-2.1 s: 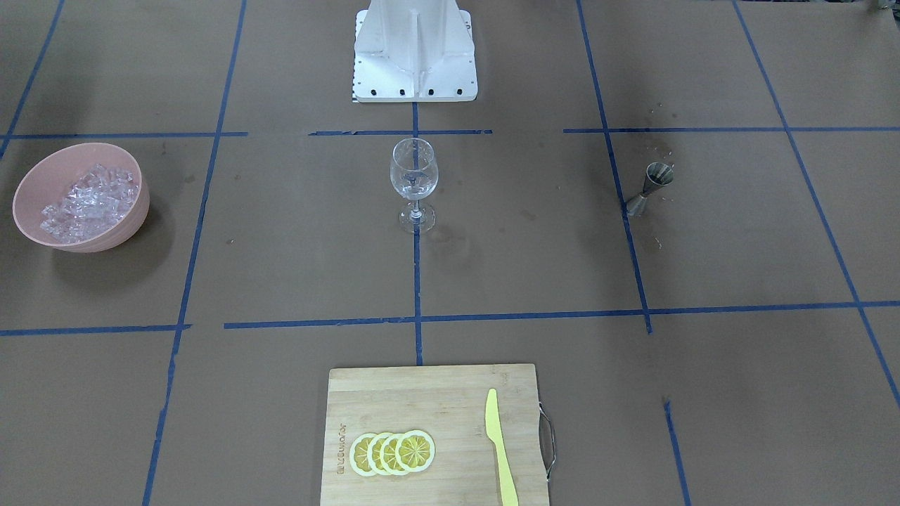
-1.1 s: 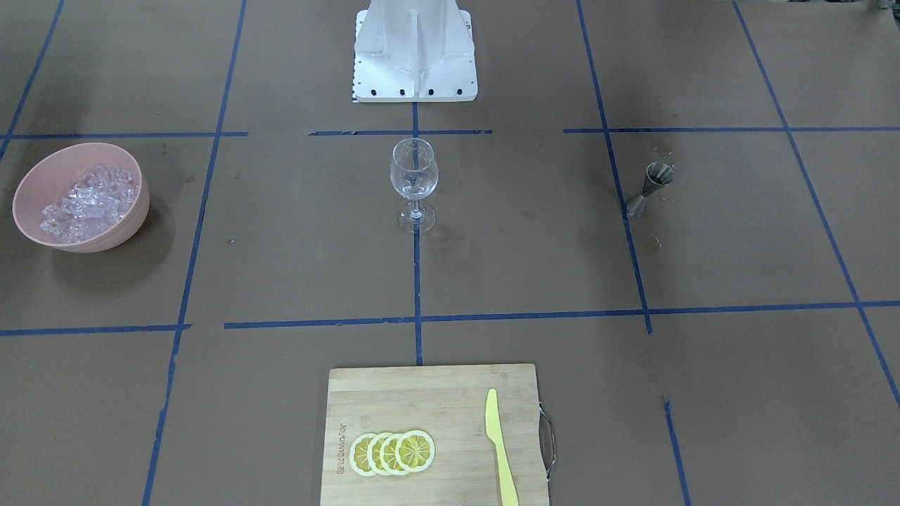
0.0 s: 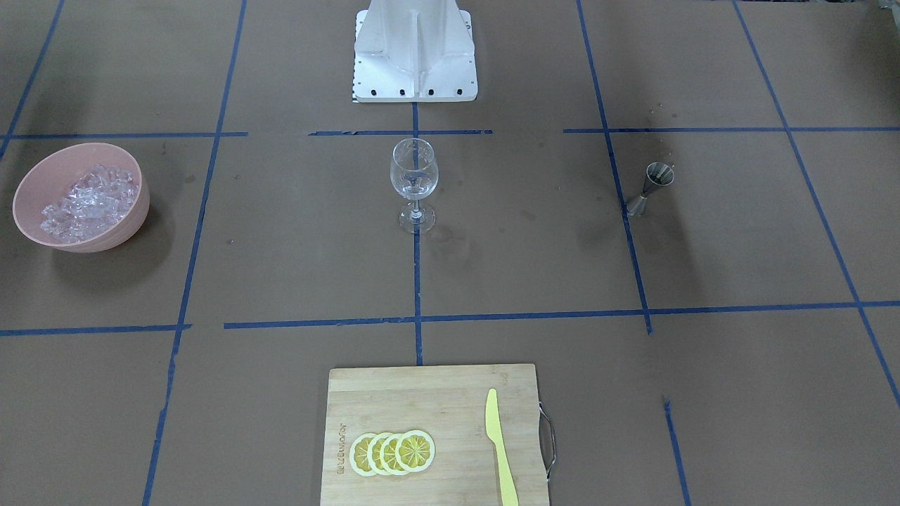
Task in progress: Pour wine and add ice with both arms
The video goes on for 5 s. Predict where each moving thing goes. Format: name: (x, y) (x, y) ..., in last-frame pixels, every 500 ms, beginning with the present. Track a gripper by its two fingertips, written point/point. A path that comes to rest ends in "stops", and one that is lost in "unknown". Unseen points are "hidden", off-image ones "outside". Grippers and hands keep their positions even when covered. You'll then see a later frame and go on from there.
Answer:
robot's left gripper: outside (864, 190)/(801, 162) (772, 196)/(715, 177) (718, 178)/(664, 166) (682, 180)/(632, 170) (673, 191)/(625, 183) (659, 203)/(616, 196) (659, 204)/(624, 198) (663, 204)/(628, 197) (658, 205)/(634, 201) (651, 199)/(639, 196)

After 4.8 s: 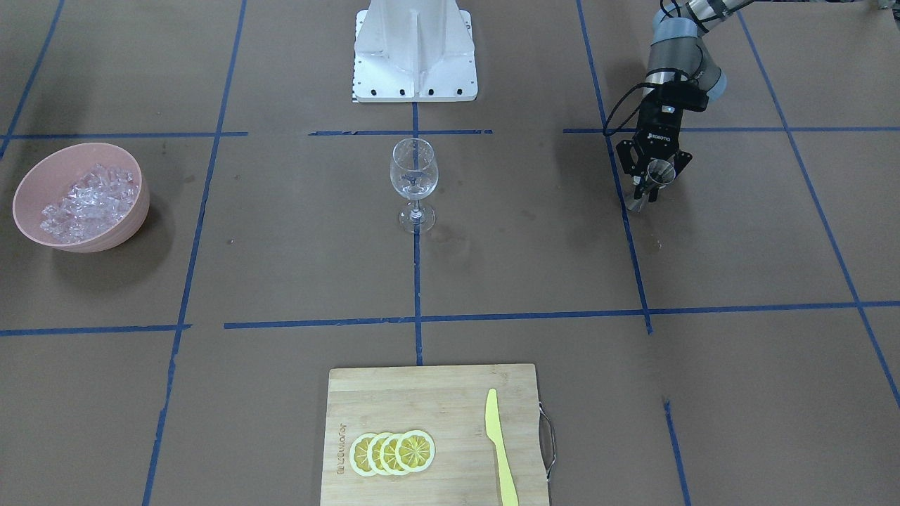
steel jigger: (650, 187) (636, 182) (623, 178) (610, 173) (542, 173) (487, 170) (470, 162) (462, 153) (456, 144) stops
robot's left gripper: (650, 203)/(639, 200) (652, 196)/(639, 193) (632, 192)/(620, 187) (610, 196)/(597, 192) (541, 200)/(528, 197) (489, 195)/(477, 193) (475, 187)/(465, 186) (462, 163)/(454, 165) stops

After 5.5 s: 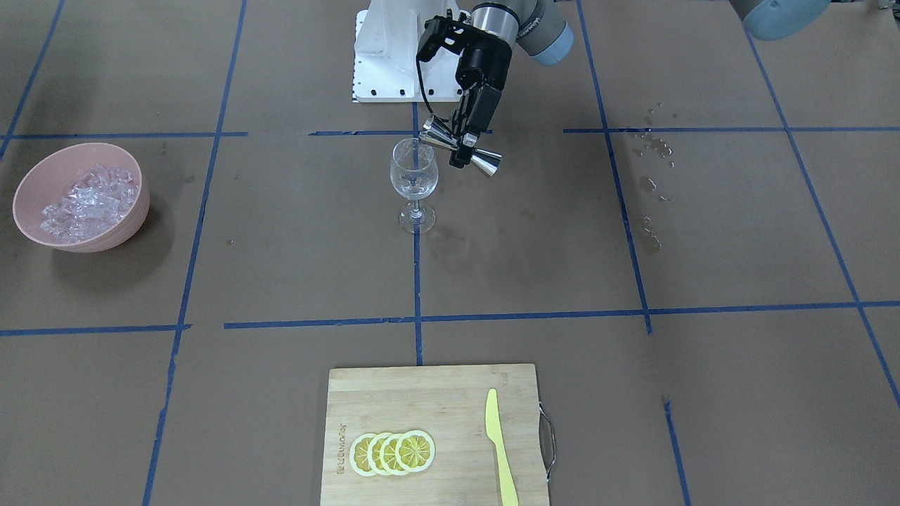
steel jigger: (460, 148) (459, 153) (455, 150) (453, 146) (462, 141) (489, 140) (559, 150) (608, 148) (654, 145) (658, 164) (661, 183)
robot's left gripper: (462, 164)/(457, 167) (462, 171)/(459, 175) (459, 168)/(458, 172) (451, 163)/(452, 168) (453, 156)/(454, 162) (483, 159)/(479, 164) (559, 168)/(550, 171) (643, 163)/(630, 163) (655, 168)/(642, 165) (636, 190)/(625, 185) (656, 203)/(645, 199)

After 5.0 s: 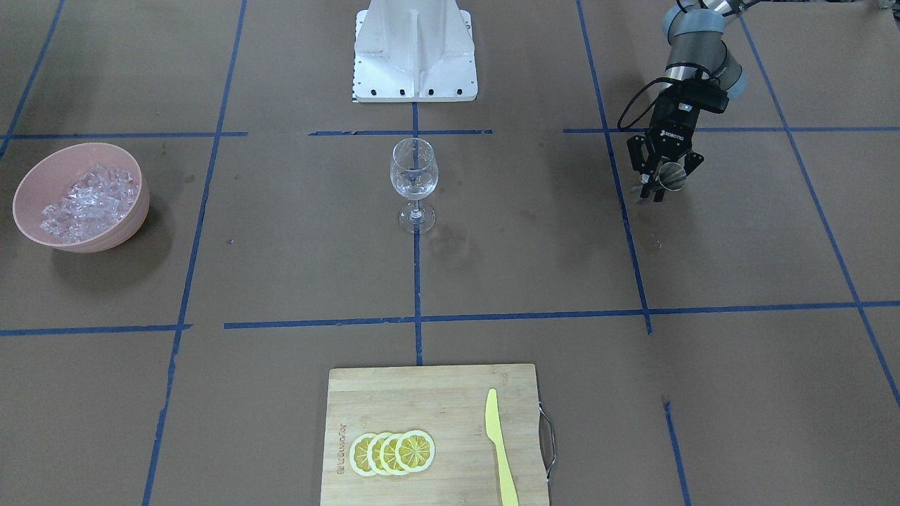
steel jigger: (661, 183) (668, 192) (675, 201) (671, 204) (667, 206) (663, 208) stops
robot's left gripper: (654, 202)/(644, 199) (674, 215)/(662, 212) (671, 221)/(659, 219) (667, 225)/(657, 222) (662, 227)/(651, 225) (661, 227)/(650, 225) (660, 227)/(648, 224) (673, 226)/(647, 221) (676, 225)/(648, 220) (691, 216)/(644, 207) (700, 208)/(651, 200)

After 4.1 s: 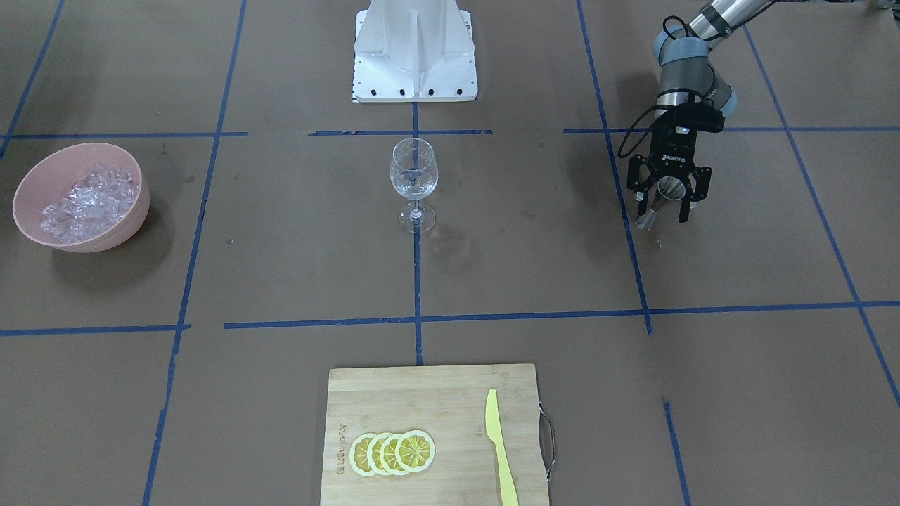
robot's left gripper: (677, 224)/(646, 218) (695, 213)/(647, 205) (701, 207)/(651, 198) (734, 233)/(678, 221) (839, 277)/(770, 263) outside outside outside outside outside outside
robot's right gripper: outside outside outside outside outside outside outside outside outside (8, 169)/outside (84, 192)/(31, 198)

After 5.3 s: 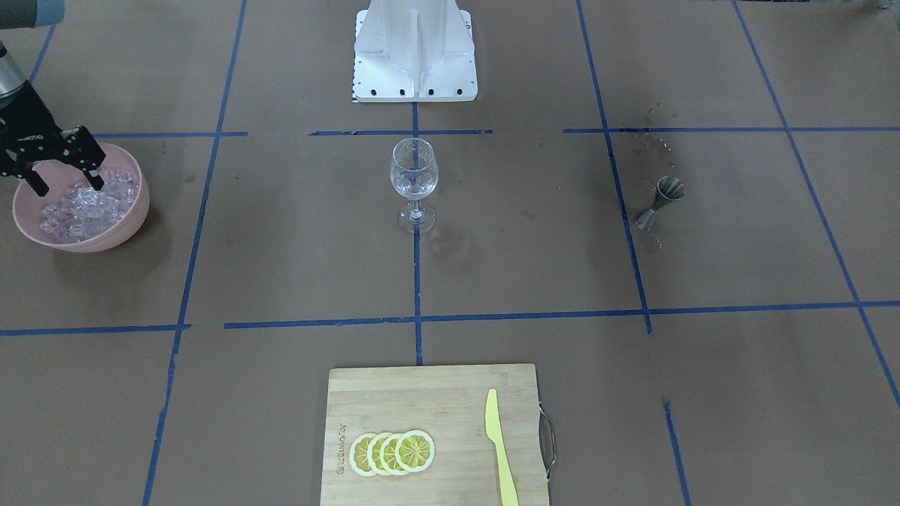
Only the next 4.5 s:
clear ice cube: (84, 195) (84, 195) (84, 195) (84, 195) (84, 195) (84, 195) (84, 195) (84, 194) (84, 184) (117, 171)
robot's right gripper: (101, 192)/(49, 197) (108, 188)/(62, 192) (107, 190)/(64, 194) (109, 193)/(66, 198) (108, 195)/(70, 200) (106, 197)/(73, 201) (107, 197)/(74, 202) (101, 199)/(82, 202) (100, 191)/(84, 194) (112, 169)/(95, 173)

